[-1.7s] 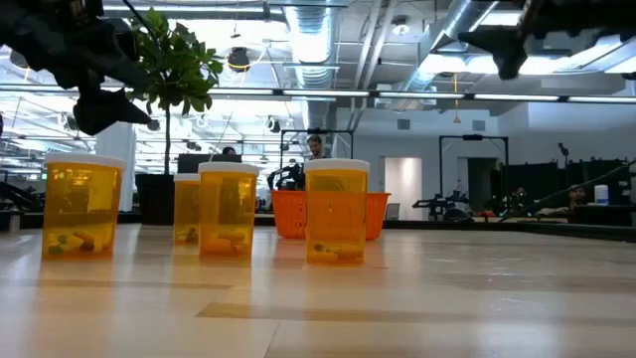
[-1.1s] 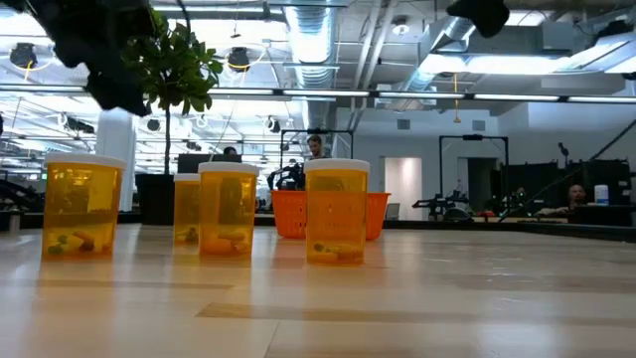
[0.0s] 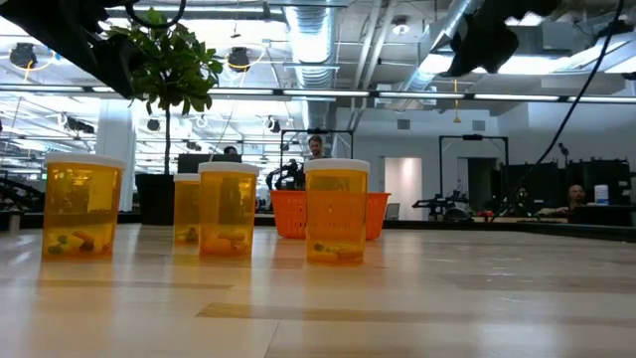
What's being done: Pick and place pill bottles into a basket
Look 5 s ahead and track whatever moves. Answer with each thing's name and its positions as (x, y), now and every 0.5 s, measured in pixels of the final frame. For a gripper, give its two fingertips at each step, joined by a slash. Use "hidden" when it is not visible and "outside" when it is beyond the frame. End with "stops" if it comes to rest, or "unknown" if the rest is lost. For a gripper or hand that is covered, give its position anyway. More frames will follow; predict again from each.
robot's right gripper: (476, 34)/(452, 76) (458, 90)/(431, 116) (402, 100)/(385, 127) (389, 99)/(367, 123) (364, 114)/(350, 132) (365, 119)/(346, 138) (369, 112)/(347, 127) (380, 111)/(354, 128) (365, 91)/(343, 113) (355, 88)/(340, 119) (341, 69)/(327, 105)

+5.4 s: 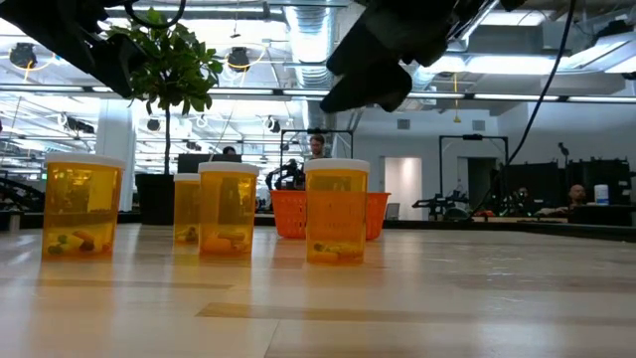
robot's right gripper: (330, 71)/(323, 108) (353, 83)/(339, 113) (381, 113)/(355, 125) (393, 81)/(369, 102) (385, 101)/(351, 114) (373, 107)/(345, 119) (380, 126)/(353, 137) (369, 140)/(342, 148) (369, 137)/(339, 146) (367, 137)/(340, 147) (392, 143)/(356, 153)

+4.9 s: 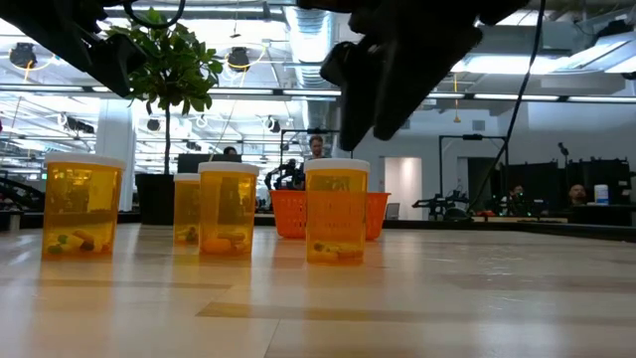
amber pill bottle with white cap: (336, 212) (336, 212) (336, 212) (336, 212) (336, 212) (336, 212) (336, 212) (336, 212) (334, 211) (332, 210) (328, 172)
robot's right gripper: (379, 137)/(347, 149) (411, 151)/(370, 159) (373, 143)/(352, 155) (373, 141)/(355, 155) (359, 133)/(347, 154) (343, 167)/(332, 179) (343, 208)/(330, 209) (345, 209)/(333, 210) (334, 208)/(332, 210) (334, 207)/(333, 210) (331, 162)/(330, 175)

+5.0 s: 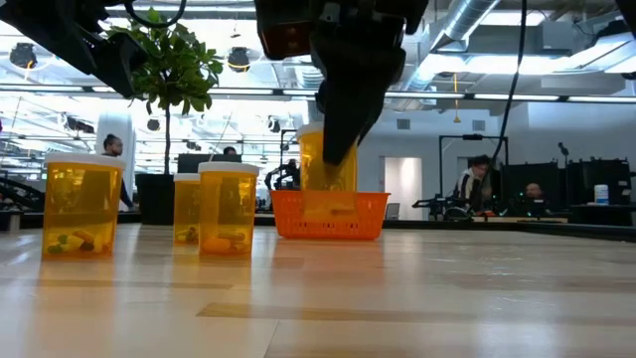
amber pill bottle with white cap: (328, 172) (340, 160) (331, 159) (307, 128) (309, 141) (307, 154) (305, 173) (304, 187) (303, 202) (306, 209) (306, 210)
robot's left gripper: (129, 95)/(93, 74) (129, 95)/(93, 74) (130, 95)/(94, 74) (145, 80)/(111, 55) stops
robot's right gripper: (331, 162)/(330, 175) (341, 151)/(343, 162) (332, 151)/(337, 161) (305, 119)/(313, 130) (302, 132)/(311, 140) (306, 149)/(315, 156) (300, 167)/(311, 173) (297, 172)/(308, 177) (296, 199)/(307, 203) (297, 199)/(311, 204) (296, 174)/(310, 182)

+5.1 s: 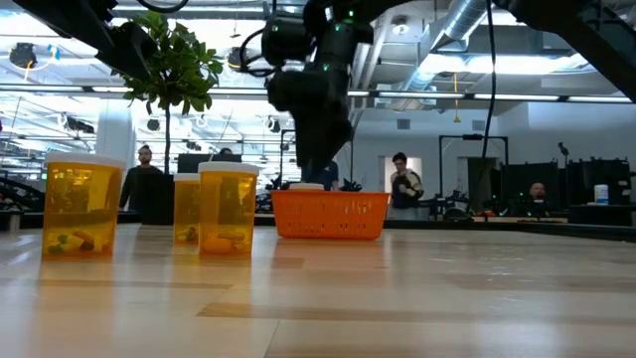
robot's left gripper: (146, 79)/(113, 53) (147, 78)/(113, 52) (153, 95)/(118, 62) (111, 134)/(55, 90) (145, 106)/(92, 71) (107, 125)/(28, 89) (98, 123)/(13, 79) (139, 133)/(54, 99) (131, 145)/(43, 121) (128, 159)/(38, 138) (127, 183)/(33, 167)
robot's right gripper: (300, 167)/(314, 176) (339, 83)/(349, 105) outside outside outside outside outside outside outside outside outside

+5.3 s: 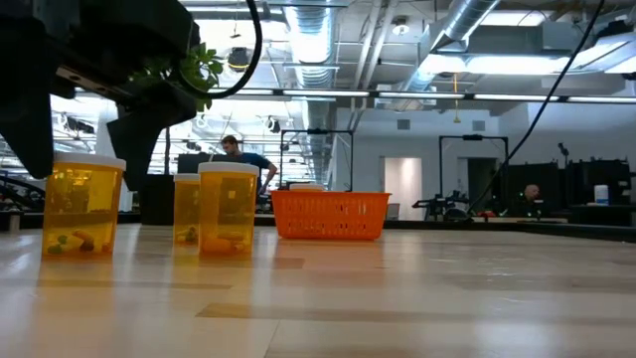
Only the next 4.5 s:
amber pill bottle with white cap: (81, 207) (84, 206) (87, 205) (87, 203) (100, 183) (161, 123) (246, 81) (282, 90) (286, 103) (289, 105)
robot's left gripper: (134, 190)/(45, 178) (130, 211)/(51, 203) (121, 210)/(56, 202) (116, 209)/(60, 201) (115, 206)/(60, 197) (179, 134)/(143, 123) (258, 91)/(244, 80) (290, 97)/(286, 90) (290, 108)/(288, 102) (294, 113)/(292, 108)

